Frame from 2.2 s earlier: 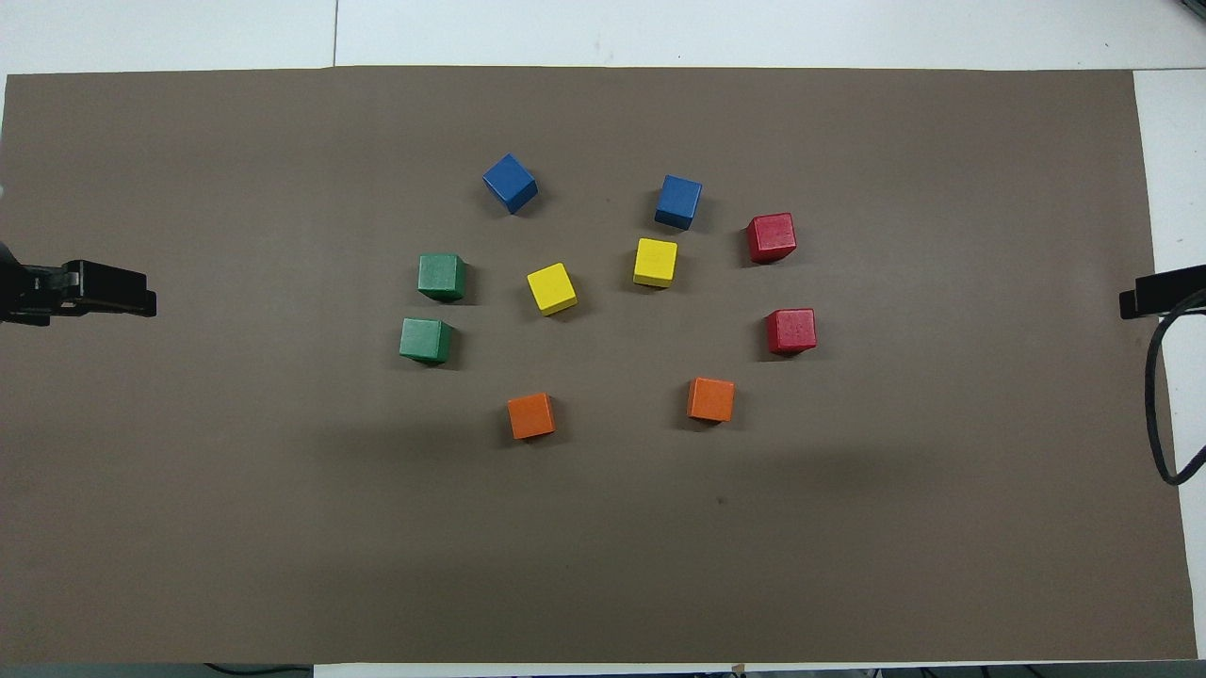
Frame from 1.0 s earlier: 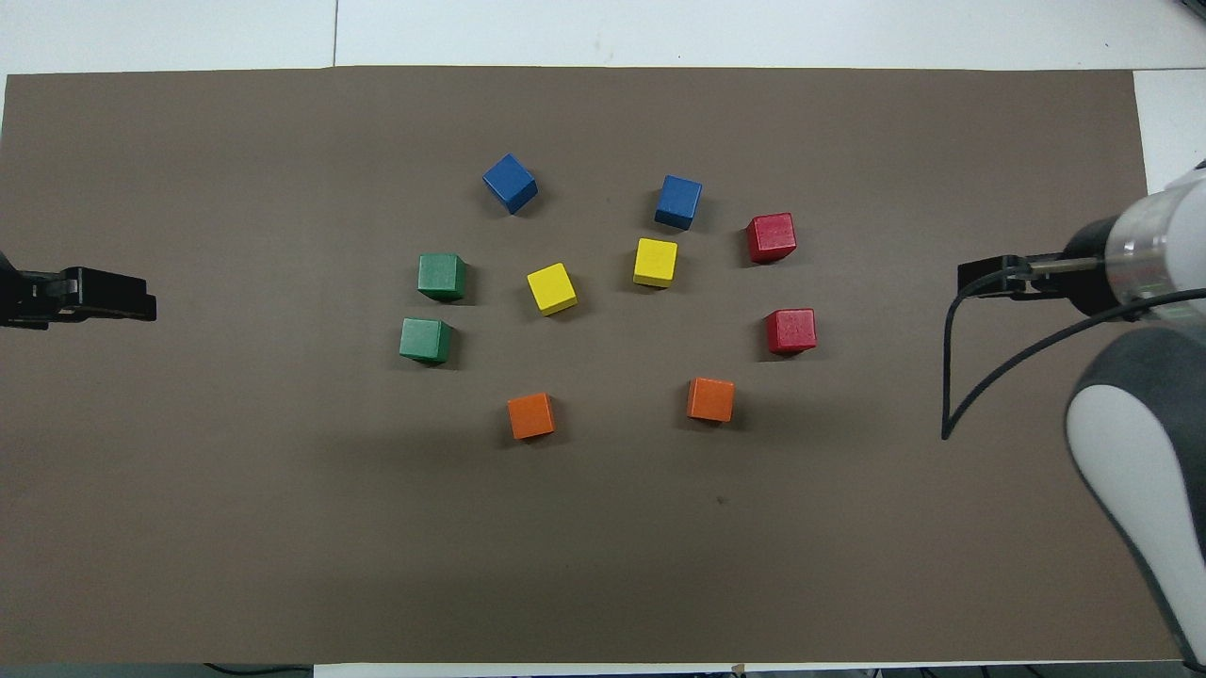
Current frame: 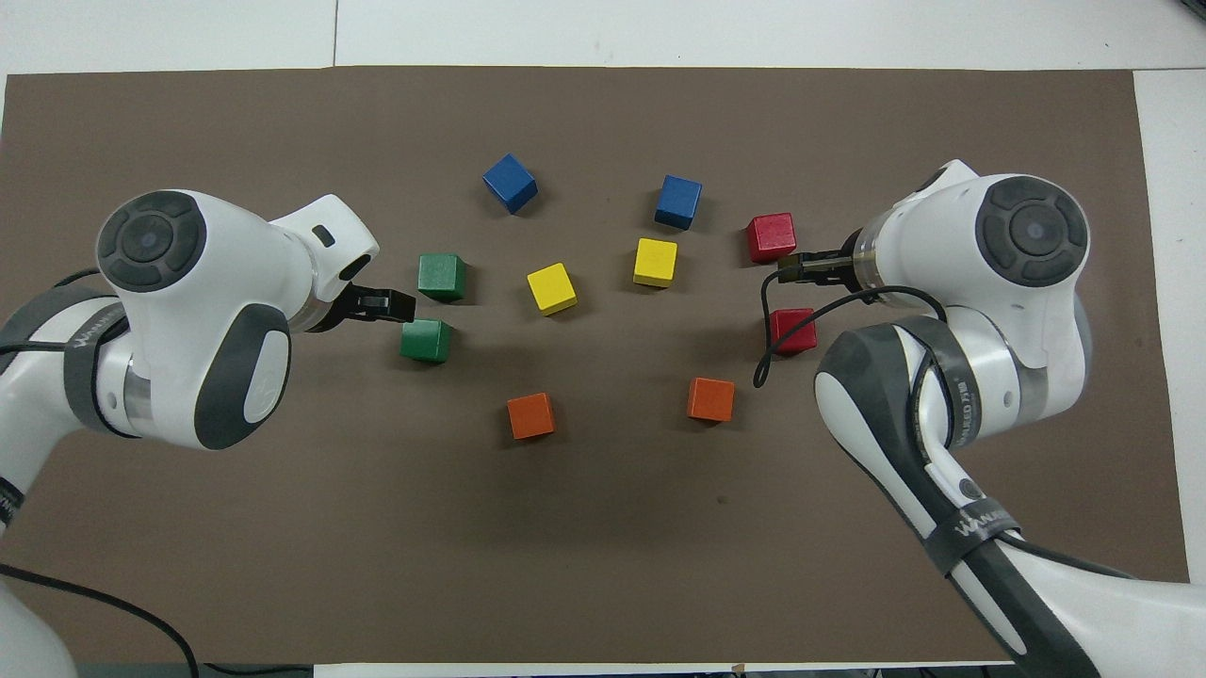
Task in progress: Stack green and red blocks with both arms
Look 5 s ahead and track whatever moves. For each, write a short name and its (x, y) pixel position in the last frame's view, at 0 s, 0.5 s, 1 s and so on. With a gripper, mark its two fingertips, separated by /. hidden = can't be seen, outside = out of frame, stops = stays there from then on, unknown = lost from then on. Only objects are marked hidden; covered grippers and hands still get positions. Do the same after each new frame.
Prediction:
green block: (426, 341) (426, 341) (426, 341) (426, 341) (426, 341) (367, 319) (230, 324) (152, 337) (169, 339) stops
red block: (791, 331) (791, 331) (791, 331) (791, 331) (791, 331) (927, 276) (1012, 272) (1025, 288) (992, 299) (975, 306) (970, 310)
robot's left gripper: (398, 312)/(325, 307) (442, 309)/(375, 307) (454, 314)/(389, 312) (453, 326)/(389, 324) (442, 334)/(404, 333) (409, 313)/(371, 314) (216, 311)/(176, 309) (176, 335)/(137, 332) (190, 336)/(153, 333) (195, 336)/(144, 332) (182, 265)/(109, 260)
robot's right gripper: (866, 271)/(791, 273) (839, 282)/(768, 286) (831, 303)/(763, 307) (822, 316)/(756, 321) (803, 317)/(762, 320) (913, 257)/(870, 261) (1088, 255)/(1043, 262) (1034, 269)/(992, 275) (1000, 280)/(960, 285) (986, 285)/(947, 289) (983, 292)/(945, 296)

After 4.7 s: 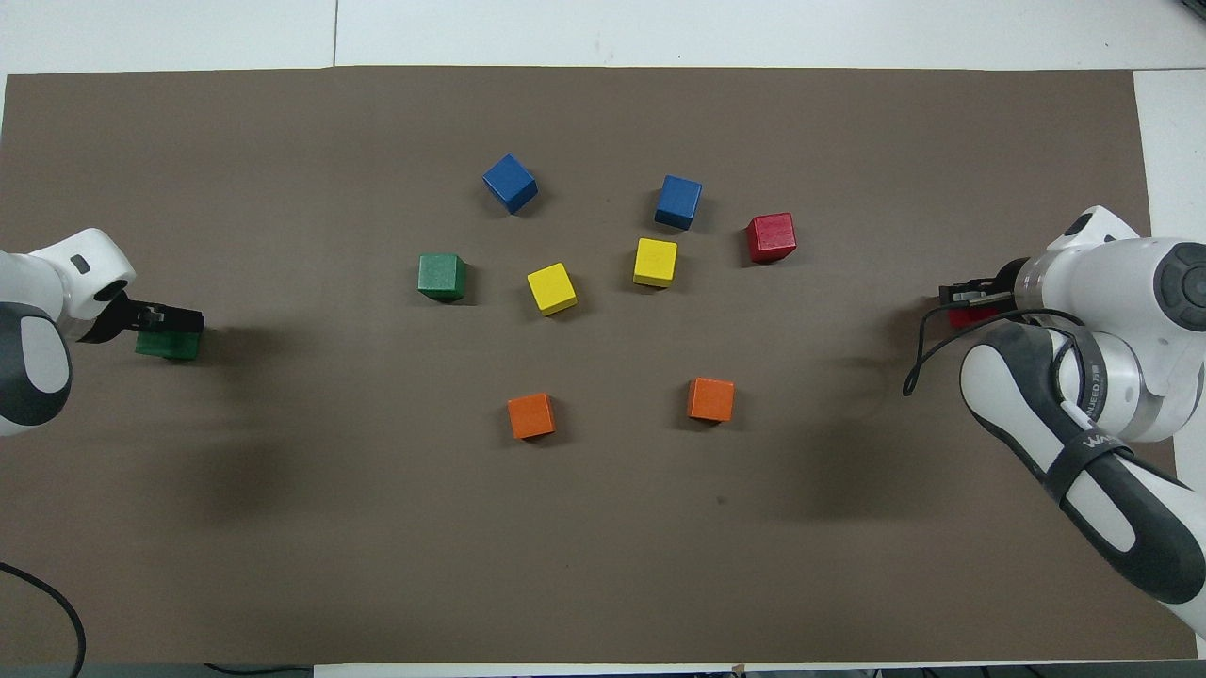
green block: (441, 277) (441, 277) (441, 277) (441, 277) (441, 277) (441, 277) (382, 258) (163, 282) (128, 314) (131, 327) (134, 330)
robot's left gripper: (192, 325)/(126, 320) (272, 226)/(198, 231) (433, 231)/(366, 240) (447, 236)/(383, 244) (470, 256)/(407, 262) (462, 265)/(421, 270) (416, 248)/(379, 254) (176, 268)/(135, 264) (155, 307)/(116, 297) (149, 331)/(111, 322) (160, 321)/(120, 314)
robot's right gripper: (985, 288)/(947, 293) (981, 295)/(943, 299) (980, 295)/(940, 300) (999, 291)/(932, 298) (1028, 239)/(952, 245) (899, 193)/(824, 193) (847, 196)/(775, 193) (811, 208)/(743, 209) (806, 224)/(740, 230) (802, 228)/(737, 234) (799, 234)/(738, 240)

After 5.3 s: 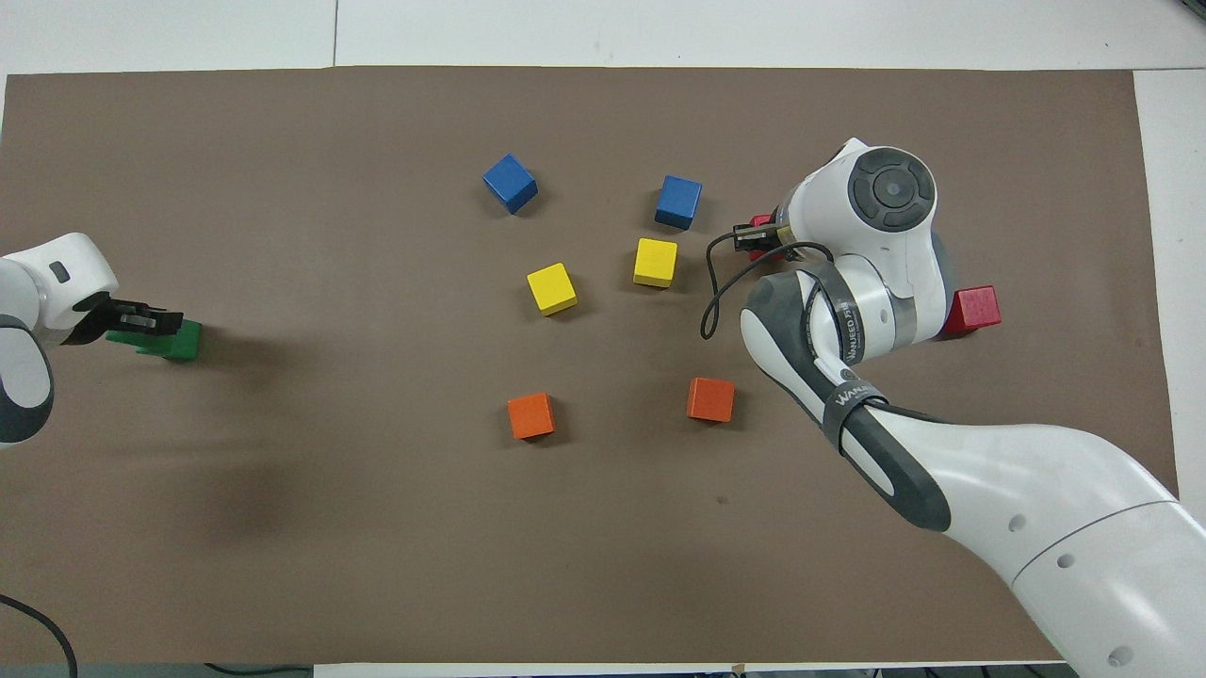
red block: (773, 235) (862, 216) (961, 234) (1000, 273) (1001, 283) (995, 286) (992, 289) (991, 294) stops
robot's left gripper: (169, 321)/(131, 313) (169, 321)/(130, 314) (168, 322)/(129, 314) (167, 322)/(128, 315) (178, 328)/(110, 315) (134, 296)/(62, 282) (60, 251)/outside (25, 281)/outside (56, 313)/outside (126, 309)/(26, 308) (118, 280)/(13, 278)
robot's right gripper: (788, 239)/(751, 242) (870, 210)/(828, 212) (1001, 239)/(955, 243) (1022, 281)/(978, 286) (1024, 285)/(981, 290) (1016, 283)/(974, 289) (1011, 288)/(969, 293) (1008, 291)/(967, 296) (1015, 301)/(974, 305) stops

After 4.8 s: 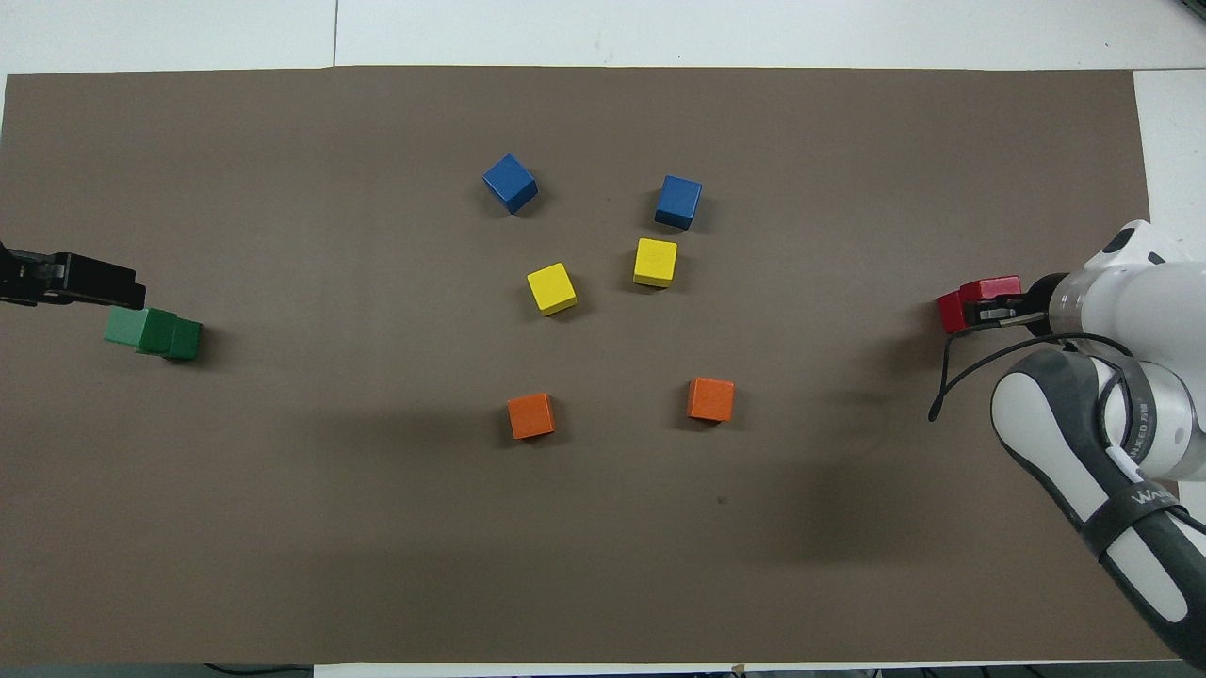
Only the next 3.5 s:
robot's left gripper: (130, 300)/(28, 299) (115, 278)/(10, 276) (110, 301)/(6, 303) stops
robot's right gripper: (1011, 301)/(970, 306) (1010, 301)/(970, 306) (1029, 300)/(958, 309) (1048, 267)/(971, 277) (1158, 274)/(1055, 281) outside/(1100, 278) (1204, 274)/(1092, 281) outside/(1105, 285)

